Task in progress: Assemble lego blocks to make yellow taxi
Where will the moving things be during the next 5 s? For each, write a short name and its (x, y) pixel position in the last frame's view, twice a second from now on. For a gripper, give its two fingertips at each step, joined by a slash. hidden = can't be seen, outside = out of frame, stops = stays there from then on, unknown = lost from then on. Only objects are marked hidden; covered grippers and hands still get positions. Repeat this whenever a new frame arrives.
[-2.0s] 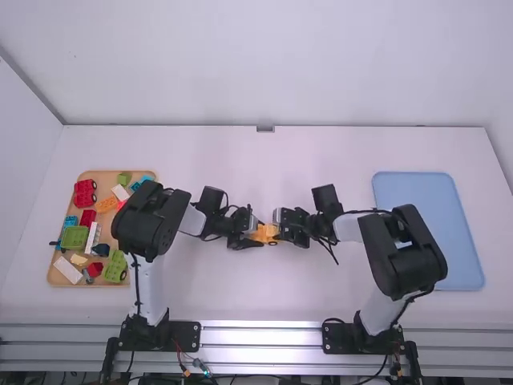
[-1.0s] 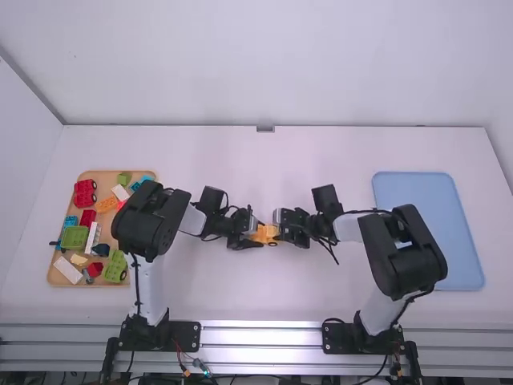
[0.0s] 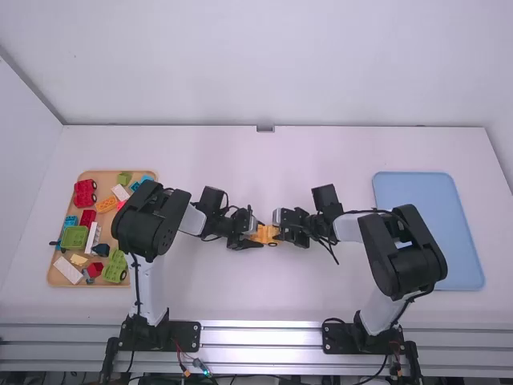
robot's left gripper: (264, 228)/(263, 245) (264, 228)/(263, 245) (264, 228)/(263, 245) (264, 228)/(263, 245) (262, 223)/(262, 241) (264, 223)/(263, 240) (264, 220)/(264, 237) (259, 214)/(260, 241) (195, 181)/(221, 191) (100, 240)/(123, 212) (77, 281)/(88, 252)
robot's right gripper: (273, 236)/(274, 227) (269, 236)/(270, 228) (270, 229)/(271, 221) (268, 230)/(268, 230) (267, 227)/(267, 227) (269, 226)/(269, 224) (278, 210)/(288, 181) stops

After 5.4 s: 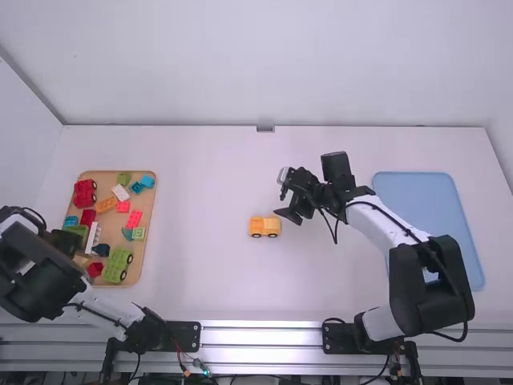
pale yellow lego brick: (79, 260) hidden hidden hidden (122, 193) hidden hidden hidden hidden hidden hidden
robot's left gripper: (72, 269)/(80, 250) (81, 270)/(88, 255) (82, 266)/(85, 259) (86, 251)/(89, 245) (147, 185)/(153, 185) (234, 195)/(238, 200) (258, 195)/(262, 201) (262, 200)/(265, 206) (265, 198)/(268, 204) (259, 185)/(276, 213) (243, 187)/(264, 212)
robot's right gripper: (275, 211)/(285, 181) (275, 211)/(285, 181) (275, 211)/(285, 181) (267, 194)/(282, 166) (248, 187)/(263, 164) (263, 195)/(275, 183) (262, 200)/(276, 191) (261, 204)/(269, 199) (261, 202)/(267, 199) (258, 202)/(262, 200) (270, 196)/(275, 192)

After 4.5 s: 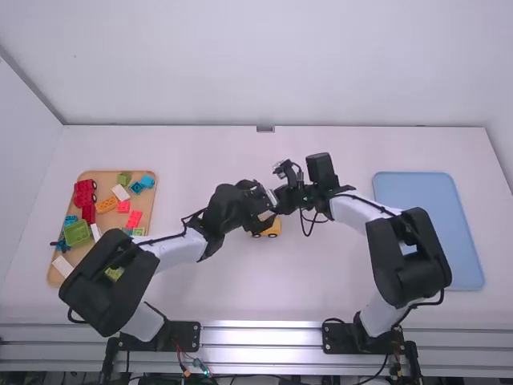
pale yellow lego brick: hidden hidden hidden (261, 203) (260, 201) (259, 200) (259, 200) (249, 205) (236, 218) (232, 227) (232, 229)
robot's left gripper: (259, 185)/(276, 213) (243, 187)/(264, 212) (248, 184)/(256, 212) (256, 195)/(258, 216) (257, 198)/(258, 213) (257, 201)/(258, 210) (257, 201)/(258, 209) (247, 205)/(249, 213) (231, 219)/(232, 227) (228, 225)/(228, 233) (229, 217)/(227, 239)
robot's right gripper: (258, 202)/(262, 200) (270, 196)/(275, 192) (266, 205)/(266, 198) (262, 207)/(261, 198) (261, 205)/(259, 196) (259, 205)/(258, 196) (259, 204)/(258, 195) (265, 209)/(262, 180) (280, 177)/(296, 158) (281, 183)/(302, 168) (280, 183)/(304, 167)

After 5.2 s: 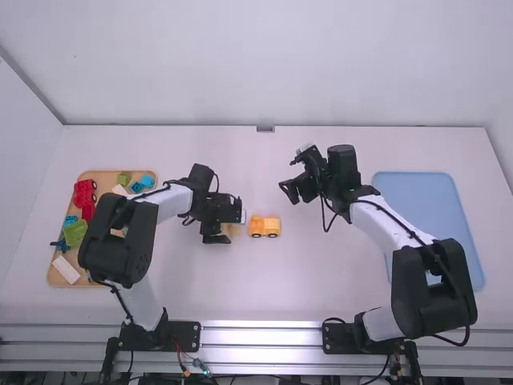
pale yellow lego brick: (232, 229) (230, 229) (230, 229) (230, 229) (230, 229) (232, 228) (239, 224) (250, 222) (256, 221) (259, 222) (262, 223)
robot's left gripper: (232, 213)/(229, 242) (232, 206)/(234, 235) (229, 219)/(231, 242) (230, 224)/(231, 241) (231, 226)/(231, 238) (233, 224)/(233, 233) (237, 218)/(237, 227) (253, 216)/(253, 225) (257, 219)/(258, 227) stops
robot's right gripper: (280, 184)/(304, 168) (280, 185)/(304, 169) (280, 185)/(304, 168) (278, 186)/(301, 169) (277, 187)/(299, 170) (277, 187)/(299, 170) (277, 216)/(291, 189) (272, 245)/(275, 216) (264, 241)/(265, 212) (264, 237)/(264, 216) (264, 234)/(264, 218)

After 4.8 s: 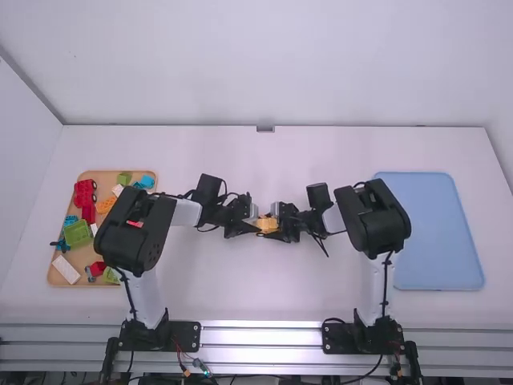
robot's left gripper: (261, 221)/(261, 230) (261, 219)/(260, 228) (261, 210)/(261, 229) (265, 218)/(265, 218) (268, 223)/(268, 223) (269, 222)/(269, 222) (255, 201)/(255, 201) (203, 164)/(217, 181) (163, 189)/(187, 183) (90, 187)/(119, 166) (94, 191)/(118, 168)
robot's right gripper: (264, 234)/(265, 218) (264, 235)/(264, 219) (264, 235)/(264, 219) (264, 235)/(264, 219) (264, 235)/(264, 219) (265, 234)/(266, 218) (266, 233)/(267, 217) (266, 239)/(269, 212) (283, 230)/(292, 202) (285, 220)/(298, 191) (284, 220)/(296, 192)

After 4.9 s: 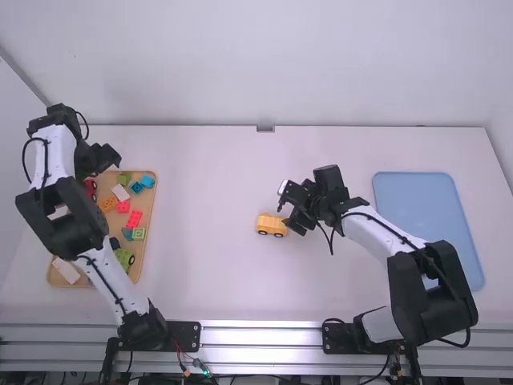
orange-yellow curved lego piece: (107, 204) (107, 204) (107, 204) (107, 204) hidden hidden hidden hidden (185, 167) (251, 195) (253, 194)
robot's left gripper: (89, 187)/(116, 166) (101, 204)/(114, 178) (103, 215)/(105, 195) (109, 215)/(110, 196) (116, 214)/(115, 199) (113, 210)/(113, 202) (112, 211)/(113, 203) (98, 175)/(101, 166) (199, 170)/(204, 170) (253, 199)/(255, 206) (256, 198)/(258, 206)
robot's right gripper: (283, 220)/(296, 192) (284, 221)/(296, 192) (284, 221)/(296, 192) (284, 221)/(296, 192) (284, 223)/(296, 194) (284, 223)/(296, 194) (280, 222)/(292, 193) (263, 197)/(281, 173) (256, 193)/(266, 167) (265, 206)/(260, 183) (255, 205)/(252, 190)

